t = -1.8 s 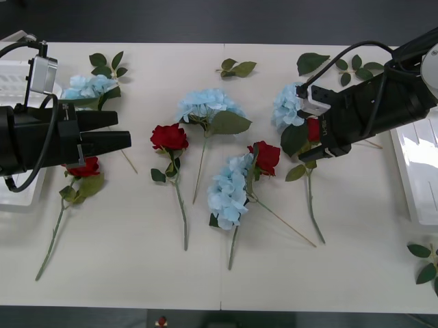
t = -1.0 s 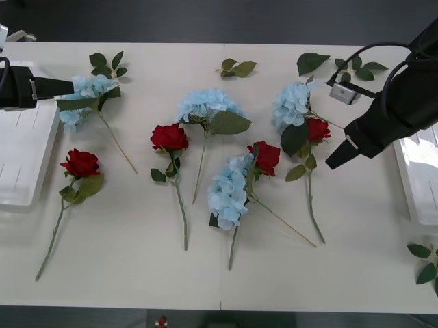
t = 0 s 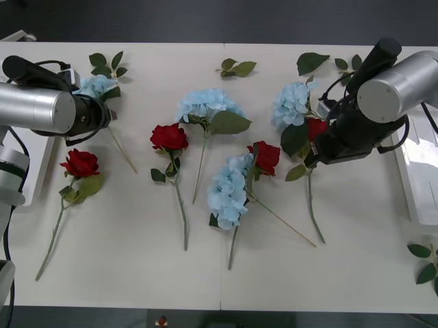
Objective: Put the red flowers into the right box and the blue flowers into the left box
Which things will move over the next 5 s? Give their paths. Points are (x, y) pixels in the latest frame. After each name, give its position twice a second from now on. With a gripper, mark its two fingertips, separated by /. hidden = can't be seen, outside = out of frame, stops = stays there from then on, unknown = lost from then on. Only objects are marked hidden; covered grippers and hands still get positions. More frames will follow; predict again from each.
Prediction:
blue hydrangea: (90, 102) (90, 102) (90, 102) (97, 97) (72, 73) (29, 42) hidden hidden (18, 115) stops
red rose: (311, 154) (311, 154) (311, 154) (309, 153) (315, 146) (358, 128) (408, 115) hidden hidden hidden hidden
white plastic box: (418, 149) (418, 149) (418, 149) (418, 149) (418, 149) (418, 149) (418, 151) (419, 157) (419, 163) stops
robot's left gripper: (113, 116)/(79, 124) (114, 124)/(80, 131) (111, 121)/(96, 124) (106, 130)/(105, 130) (83, 111)/(83, 111) outside outside outside outside (54, 156)/(15, 148) (72, 203)/(38, 185)
robot's right gripper: (308, 164)/(343, 158) (294, 164)/(327, 161) (299, 162)/(320, 159) (300, 162)/(312, 160) (307, 160)/(307, 160) (360, 142)/(360, 142) outside outside outside (430, 135)/outside (367, 121)/(385, 92)

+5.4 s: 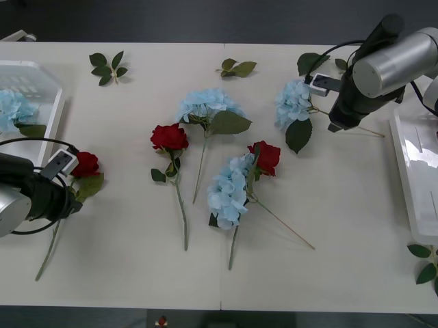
red rose: (77, 186) (79, 187) (82, 189) (90, 137) (94, 68) (109, 40) (159, 54) (177, 55) (197, 54) (217, 58) (224, 64)
blue hydrangea: (301, 113) (301, 111) (301, 107) (322, 75) (349, 34) (345, 79) (332, 117) (328, 128) stops
robot's left gripper: (78, 205)/(45, 186) (87, 211)/(54, 195) (75, 206)/(69, 203) (88, 166)/(88, 166) (110, 108)/(110, 108) (136, 74)/(136, 74) (186, 92)/(186, 92) (203, 92)/(203, 92) (226, 94)/(226, 95) (243, 100)/(243, 100) (248, 104)/(248, 104)
robot's right gripper: (332, 127)/(347, 99) (326, 121)/(336, 105) (324, 116)/(325, 116) (323, 107)/(323, 107) (356, 66)/(356, 66) (358, 111)/(358, 110) (352, 140)/(359, 134) (344, 140)/(361, 121) (365, 109)/(372, 99) (315, 160)/(321, 137) (265, 192)/(279, 158)

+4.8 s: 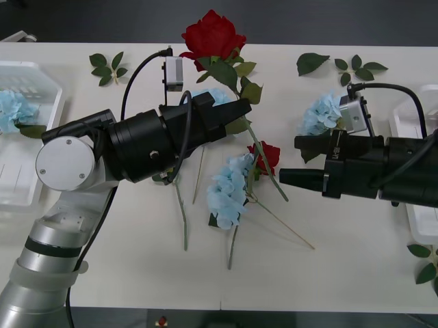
red rose: (224, 64) (224, 64) (224, 64) (222, 74) (229, 98) (328, 92) hidden hidden (425, 150) stops
robot's left gripper: (248, 104)/(248, 104) (248, 104)/(248, 104) (248, 104)/(248, 104) (249, 97)/(242, 103) (167, 133)/(160, 138) (98, 158)/(82, 163) (131, 146)/(101, 151) (171, 152)/(137, 154) (187, 166)/(153, 162) (182, 163)/(156, 161) (171, 163)/(171, 162)
robot's right gripper: (280, 171)/(294, 142) (240, 203)/(255, 165) (236, 172)/(242, 158) (244, 165)/(244, 164) (273, 172)/(274, 172) (373, 155)/(373, 155) outside outside outside outside (400, 137)/(408, 108)

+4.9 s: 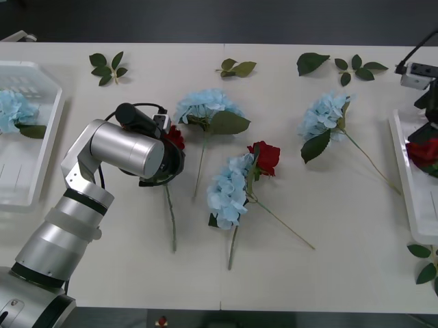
red rose: (166, 160) (146, 138) (153, 117) (166, 98) (180, 78) (198, 69) (216, 63) (220, 62) (220, 62) (218, 63) (216, 64)
robot's left gripper: (171, 162)/(169, 162) (156, 145)/(156, 145) (130, 110)/(130, 110) (144, 108)/(144, 108) (187, 93)/(187, 93) (216, 68)/(216, 68) (233, 72)/(233, 72) (234, 73)/(234, 73) (234, 74)/(234, 74) (234, 74)/(234, 74) (213, 82)/(206, 86)
robot's right gripper: (415, 139)/(420, 109) (354, 143)/(370, 120) (340, 148)/(361, 130) (340, 151)/(362, 135) (379, 121)/(390, 105) (394, 144)/(392, 127) (338, 164)/(343, 142) (278, 198)/(290, 167) (227, 180)/(245, 150) (228, 163)/(231, 160) (230, 161)/(230, 161)

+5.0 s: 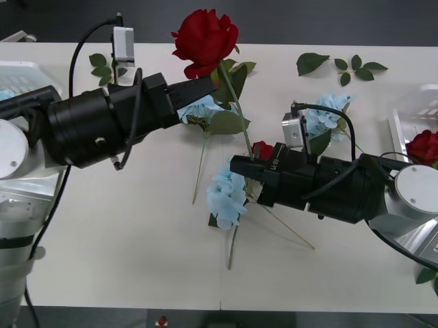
red rose: (216, 64) (308, 67) (399, 70) hidden hidden hidden hidden hidden hidden hidden hidden
blue hydrangea: (211, 117) (211, 117) (211, 117) (211, 117) (211, 117) (211, 117) (211, 113) (211, 103) (133, 49) hidden hidden
robot's left gripper: (213, 82)/(206, 86) (140, 111)/(132, 116) (109, 136)/(89, 137) (163, 125)/(138, 124) (207, 136)/(180, 127) (219, 148)/(191, 136) (212, 154)/(187, 142) (201, 146)/(200, 146) (152, 90)/(152, 90) outside outside
robot's right gripper: (230, 161)/(230, 161) (307, 149)/(308, 149) outside outside outside outside outside (377, 149)/(390, 123) (352, 152)/(368, 129) (339, 155)/(355, 136) (341, 147)/(341, 147)

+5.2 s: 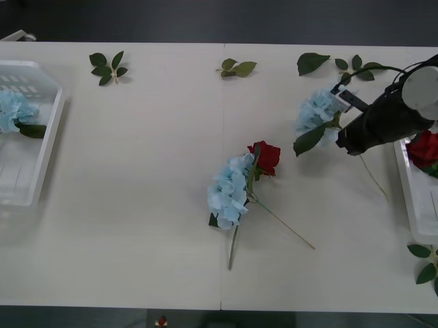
blue hydrangea: (324, 122) (331, 37) (248, 27) (176, 20) (144, 21) (139, 27) (140, 26) (140, 26) hidden hidden hidden
robot's left gripper: outside outside outside (44, 99)/(11, 92) (144, 170)/(129, 157) (181, 137)/(168, 119) (172, 125)/(170, 123) (170, 123)/(170, 123) (119, 115)/(119, 115) outside outside
robot's right gripper: (339, 143)/(339, 143) (327, 80)/(328, 80) (249, 57)/(249, 57) (173, 43)/(173, 43) (146, 50)/(146, 50) (141, 63)/(141, 63) (141, 60)/(142, 60) (139, 61)/(146, 60) (152, 65)/(172, 61) (213, 128)/(224, 106) (306, 167)/(301, 133)

